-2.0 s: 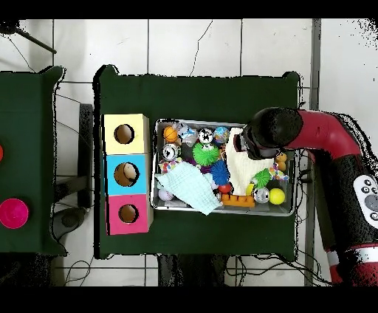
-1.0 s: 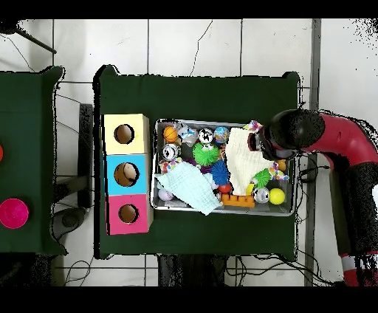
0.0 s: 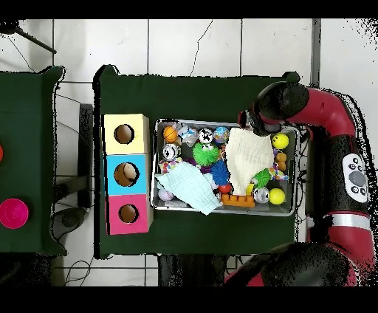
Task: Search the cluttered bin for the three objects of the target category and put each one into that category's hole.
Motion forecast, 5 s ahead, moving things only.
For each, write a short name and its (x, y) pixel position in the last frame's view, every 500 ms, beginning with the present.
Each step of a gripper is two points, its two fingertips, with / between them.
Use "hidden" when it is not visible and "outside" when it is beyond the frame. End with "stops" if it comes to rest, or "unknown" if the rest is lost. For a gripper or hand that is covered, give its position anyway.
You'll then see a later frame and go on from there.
gripper: (248, 126)/(248, 126) (259, 118)/(259, 118) (272, 120)/(272, 120) (278, 130)/(278, 130) (276, 132)/(276, 132) (271, 132)/(271, 132) (262, 129)/(262, 129) (260, 126)/(260, 126) (256, 125)/(266, 126) (255, 125)/(266, 126) (251, 129)/(262, 130)

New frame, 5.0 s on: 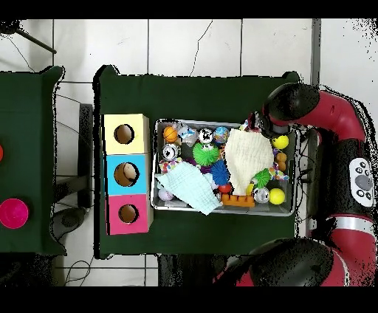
multicoloured polka-dot cloth: (251, 136) (251, 138) (251, 139) (252, 137) (254, 133) (255, 129) (255, 132) (249, 137) (241, 141) (236, 145) (232, 149)
gripper: (251, 129)/(262, 130) (252, 135)/(260, 135) (260, 139)/(260, 139) (262, 138)/(262, 138) (269, 129)/(269, 129) (273, 126)/(273, 126) (272, 133)/(272, 133) (264, 138)/(264, 138) (257, 142)/(257, 142) (252, 146)/(252, 146) (249, 151)/(249, 151)

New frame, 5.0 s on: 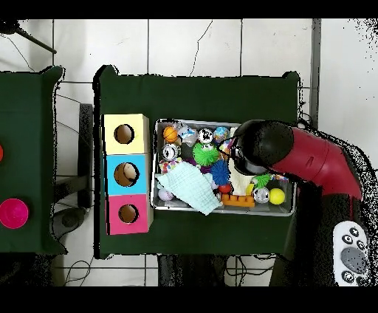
multicoloured polka-dot cloth: (232, 149) (226, 154) (217, 155) (208, 154) hidden hidden hidden hidden hidden (132, 162) (132, 163)
gripper: (249, 151)/(249, 151) (241, 157)/(241, 157) (230, 157)/(230, 157) (219, 152)/(219, 152) (208, 155)/(208, 155) (189, 156)/(189, 156) (177, 156)/(177, 156) (168, 156)/(168, 156) (151, 158)/(151, 158) (134, 165)/(134, 165) (131, 174)/(131, 174)

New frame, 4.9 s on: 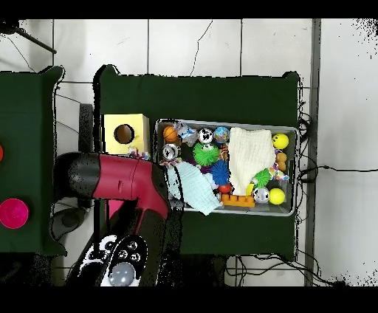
gripper: (131, 173)/(131, 173) (132, 174)/(132, 174) (126, 177)/(126, 177) (117, 167)/(117, 167) (125, 160)/(125, 160) (135, 155)/(135, 155) (132, 149)/(132, 149) (127, 141)/(127, 141) (118, 135)/(118, 135) (103, 132)/(103, 132) (103, 132)/(103, 132)

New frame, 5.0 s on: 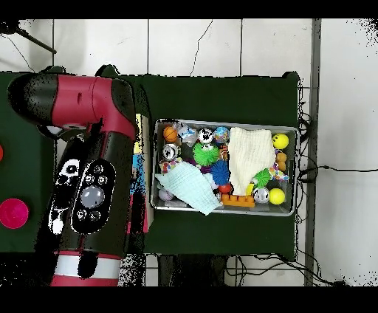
multicoloured polka-dot cloth: hidden hidden (115, 134) (125, 136) (132, 135) (122, 135) (116, 135) hidden hidden hidden hidden
gripper: (103, 132)/(103, 132) (109, 131)/(109, 131) (127, 130)/(127, 130) (144, 130)/(144, 130) (150, 130)/(150, 130) (139, 133)/(139, 133) (128, 135)/(128, 135) (128, 135)/(128, 135) (141, 130)/(141, 130) (139, 133)/(139, 133) (129, 141)/(129, 141)

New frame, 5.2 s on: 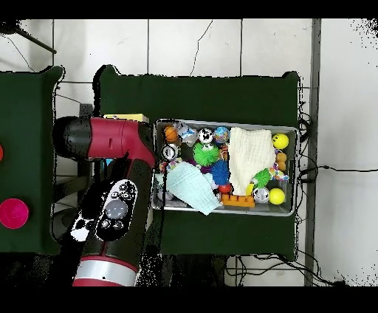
gripper: (125, 143)/(125, 143) (126, 140)/(126, 140) (128, 137)/(128, 137) (129, 133)/(129, 133) stops

